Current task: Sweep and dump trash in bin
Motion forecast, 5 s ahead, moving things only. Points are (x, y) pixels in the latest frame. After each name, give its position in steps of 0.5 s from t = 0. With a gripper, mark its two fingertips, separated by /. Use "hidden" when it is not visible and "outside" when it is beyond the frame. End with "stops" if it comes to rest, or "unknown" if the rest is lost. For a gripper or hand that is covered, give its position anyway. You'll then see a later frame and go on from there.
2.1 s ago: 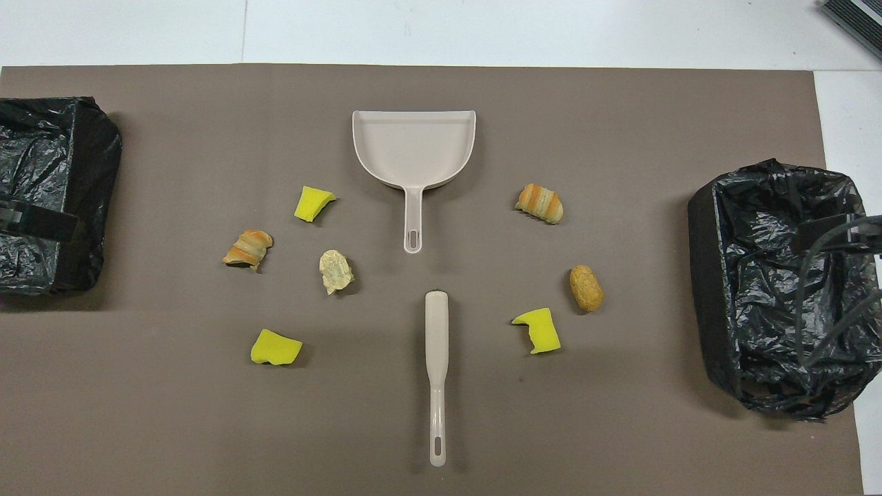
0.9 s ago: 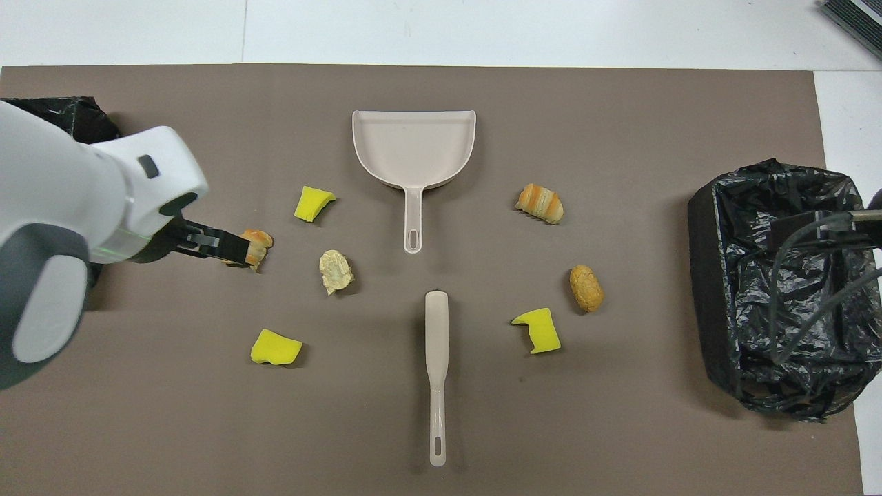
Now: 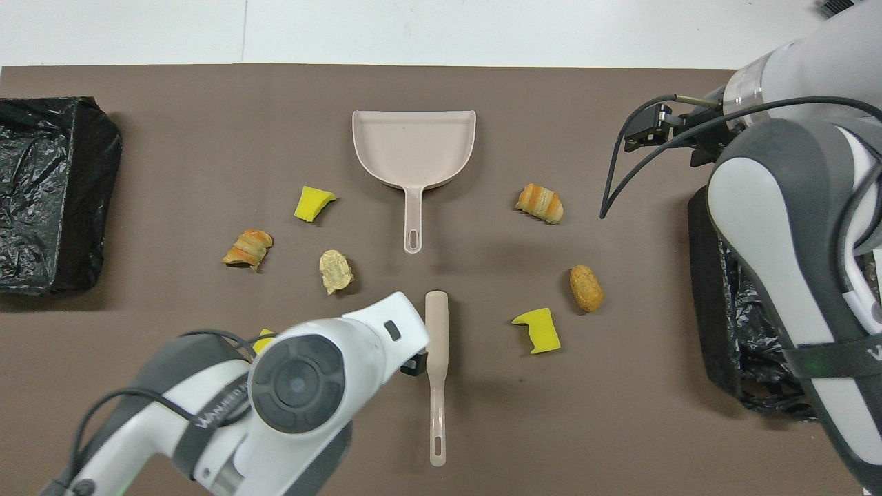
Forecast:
beige dustpan: (413, 160) (413, 160) (413, 160) (413, 160) (413, 160) (413, 160) (413, 160) (428, 151) (465, 129) (480, 171) (478, 230)
beige hand brush: (437, 373) (437, 373) (437, 373) (433, 375) (425, 377) (319, 367) (203, 315) (177, 271) (184, 256) (195, 260) (211, 264)
robot's left gripper: (406, 349)/(349, 335) (461, 413)/(408, 400) (464, 424)/(415, 410) (448, 418)/(433, 414) (427, 415)/(411, 412) (321, 423)/(303, 423) (200, 361)/(181, 362) (164, 316)/(146, 317) (185, 298)/(169, 299) (190, 300)/(175, 302) (215, 302)/(201, 304)
robot's right gripper: (689, 158)/(629, 144) (689, 152)/(628, 146) (603, 141)/(543, 140) (540, 167)/(482, 167) (469, 199)/(416, 193) (449, 216)/(398, 211) (438, 215)/(400, 211) (433, 206)/(416, 205) (501, 178)/(481, 184) (538, 191)/(525, 206) (554, 216)/(553, 236)

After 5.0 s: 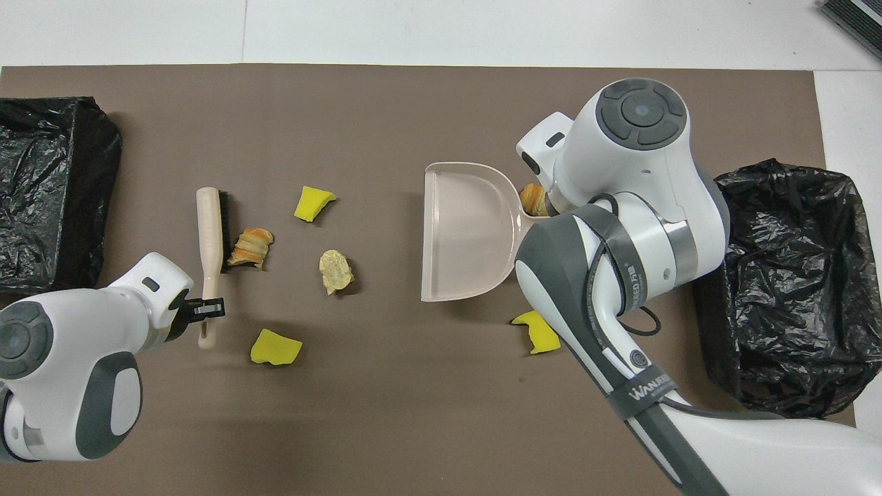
beige dustpan: (478, 231) (477, 245) (472, 245) (461, 248) stops
beige hand brush: (211, 265) (248, 266) (291, 269) (336, 277) (389, 287) (432, 280) (352, 298) (282, 352) (283, 358) (296, 348) (334, 299)
small yellow sponge piece: (314, 203) (314, 203) (322, 202) (356, 202) (399, 203) (430, 197) (444, 215) (439, 217) stops
large yellow sponge piece: (276, 347) (276, 347) (276, 347) hidden hidden hidden hidden hidden hidden hidden (348, 266)
striped mini croissant: (249, 248) (276, 244) (317, 243) (364, 247) (416, 254) (456, 248) stops
pale pastry piece: (335, 271) (335, 271) (339, 273) (363, 282) (401, 295) hidden (421, 272) stops
robot's left gripper: (216, 302)/(201, 304) (252, 305)/(237, 306) (295, 309)/(281, 310) (346, 316)/(332, 318) (407, 330)/(393, 332) (444, 324)/(429, 326) (370, 337)/(354, 343) (323, 366)/(311, 380) (311, 394)/(303, 410) (338, 366)/(328, 379) (364, 321)/(353, 332)
robot's right gripper: (554, 216)/(553, 236) (549, 223)/(550, 242) (542, 225)/(543, 243) (527, 241)/(526, 259) stops

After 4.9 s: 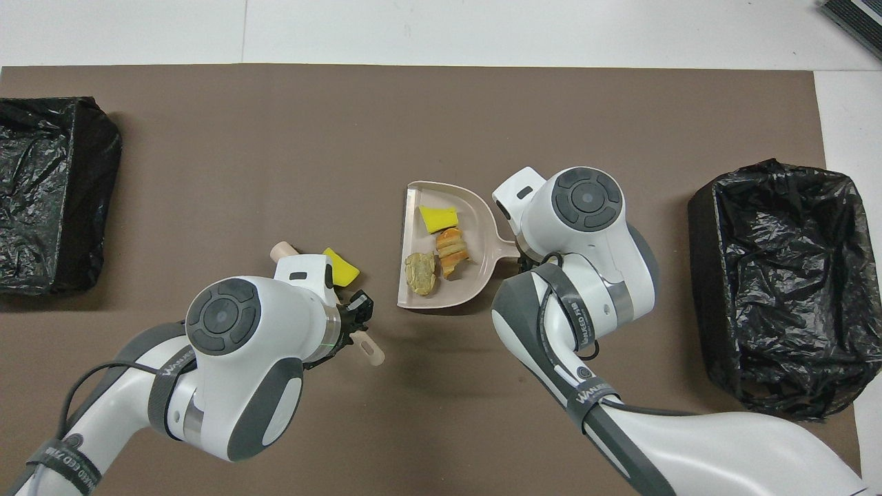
beige dustpan: (456, 245) (448, 248) (448, 248) (454, 245) (459, 243) (451, 247) (451, 247) (452, 245) (479, 234) (553, 211) (692, 211)
beige hand brush: (325, 300) (391, 287) (412, 275) (406, 273) (400, 271) (371, 276) (383, 286) (377, 281) (354, 269) (362, 269) (411, 320)
small yellow sponge piece: (438, 218) (429, 220) (435, 216) (439, 213) (444, 211) (438, 214) (440, 213) (446, 211) (474, 200) (549, 175) (686, 172)
large yellow sponge piece: (339, 267) (410, 261) (432, 252) (418, 244) (405, 237) (395, 237) (406, 237) (421, 238) (449, 227) (522, 203) (660, 200)
striped mini croissant: (452, 251) (457, 251) (462, 249) (465, 246) (468, 243) (462, 247) (462, 247) (463, 245) (491, 236) (566, 216) (703, 218)
pale pastry piece: (420, 273) (442, 281) (448, 279) (445, 275) (442, 270) (437, 276) (439, 277) (444, 277) (471, 269) (544, 249) (682, 252)
robot's left gripper: (361, 323)/(350, 334) (413, 321)/(399, 327) (430, 312)/(415, 318) (433, 302)/(418, 309) (426, 309)/(411, 316) (365, 306)/(350, 311) (412, 334)/(397, 336) (385, 319)/(371, 321) (347, 294)/(331, 297) (352, 299)/(335, 301) (432, 358)/(417, 361)
robot's right gripper: (523, 241)/(522, 258) (515, 245)/(514, 262) (514, 245)/(512, 263) (522, 242)/(519, 259) (524, 241)/(521, 258) (516, 244)/(514, 261) (517, 244)/(514, 261) (517, 244)/(515, 261) (530, 238)/(528, 256) (614, 218)/(611, 237) (779, 218)/(778, 237)

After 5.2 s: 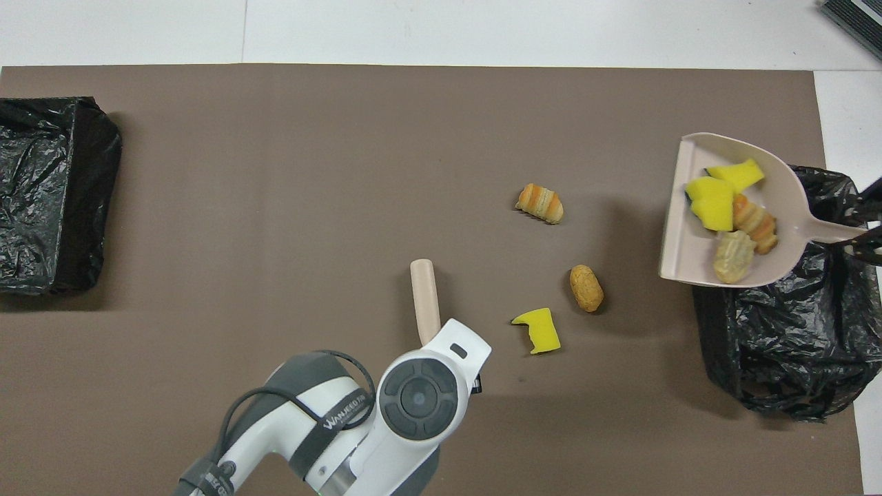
beige dustpan: (744, 214) (834, 258) (839, 271) (841, 274) (865, 286) (755, 223) (637, 180) (524, 147) (456, 162) (423, 179) (420, 181)
beige hand brush: (431, 343) (437, 383) stops
small yellow sponge piece: (737, 174) (819, 216) (793, 225) (755, 229) (755, 231) hidden hidden (772, 229) stops
large yellow sponge piece: (711, 203) (791, 248) (765, 263) (738, 267) (741, 264) hidden hidden (741, 263) stops
striped mini croissant: (754, 222) (842, 258) (814, 266) (775, 272) (772, 287) stops
pale pastry piece: (733, 256) (821, 294) (775, 305) (739, 308) stops
robot's left gripper: (444, 384)/(429, 386) (448, 431)/(432, 433) (451, 433)/(435, 435) (443, 414)/(400, 422) (368, 323)/(310, 336) (264, 266)/(201, 276) (151, 259)/(80, 259) (103, 250)/(23, 250) (100, 234)/(19, 233) (96, 230)/(14, 232) (116, 226)/(38, 227)
robot's right gripper: (836, 229)/(835, 248) outside outside outside outside outside/(881, 235) (681, 185)/(671, 205) (572, 202)/(553, 212) (479, 221)/(459, 223) (427, 239)/(409, 239) (428, 236)/(410, 236)

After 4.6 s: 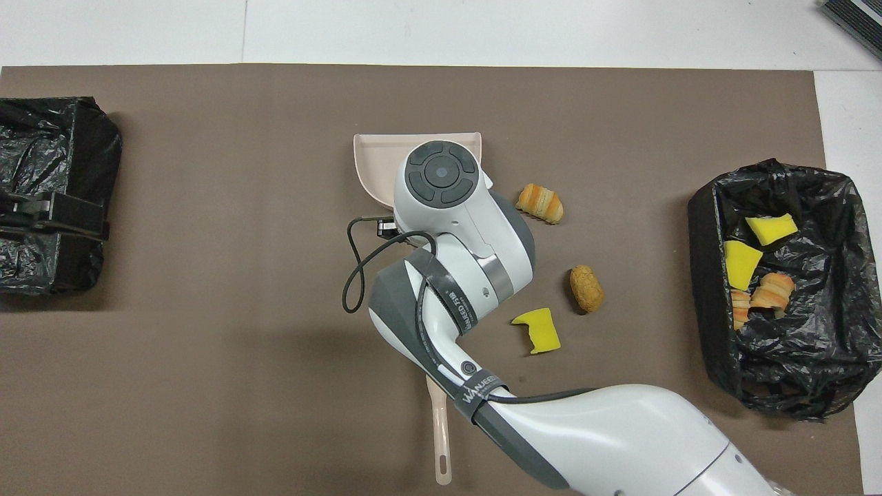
beige hand brush: (437, 390) (437, 390) (437, 390) (437, 390) (437, 390) (437, 390) (436, 390) (432, 389) (450, 372) (531, 342) (633, 299)
robot's left gripper: (97, 230)/(16, 232) (124, 224)/(47, 225) (175, 199)/(107, 198) (187, 187)/(122, 187) (200, 181)/(136, 180) (226, 174)/(164, 171) (246, 174)/(186, 169) (269, 174)/(209, 166) (336, 171)/(280, 163) (367, 182)/(313, 175) (432, 215)/(381, 214)
robot's right gripper: (428, 238)/(409, 237) (428, 236)/(410, 236) (431, 238)/(413, 237) (438, 232)/(395, 231) (440, 337)/(383, 343) (463, 420)/(410, 428) (463, 438)/(419, 445) (444, 444)/(429, 446) (456, 432)/(440, 433) (545, 406)/(528, 407) (663, 353)/(646, 356)

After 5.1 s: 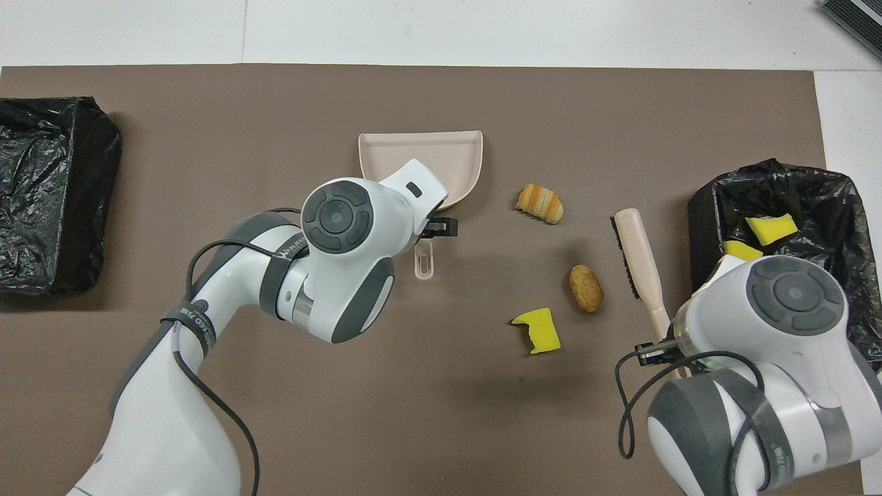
beige dustpan: (422, 180) (422, 180) (422, 180) (423, 180) (398, 173) (389, 182) (402, 229) (423, 279) (431, 299) (430, 295) (427, 288)
beige hand brush: (650, 292) (638, 303) (619, 311) (595, 316) (606, 318) (605, 350) (583, 371) (547, 340) (528, 325) (549, 308) (590, 238)
notched yellow sponge piece: (539, 329) (539, 329) (539, 329) (539, 329) (539, 329) (537, 330) (531, 331) (509, 321) (462, 319) (438, 314) (437, 307)
golden oval nugget: (586, 288) (586, 288) (584, 288) (562, 292) (560, 293) (558, 294) (551, 294) (521, 263) (501, 250) (495, 247) (495, 247)
robot's left gripper: (440, 224)/(389, 223) (456, 243)/(409, 246) (445, 244)/(413, 247) (435, 248)/(418, 249) (383, 245)/(365, 241) (329, 233)/(316, 221) (319, 265)/(314, 249) (341, 307)/(340, 290) stops
robot's right gripper: (673, 351)/(657, 355) (668, 362)/(652, 366) (644, 367)/(629, 371) (618, 373)/(604, 377) (635, 373)/(620, 378) (636, 413)/(621, 417) (599, 435)/(583, 436) (553, 403)/(539, 402) (524, 381)/(510, 380) (568, 368)/(552, 370) (627, 289)/(614, 298)

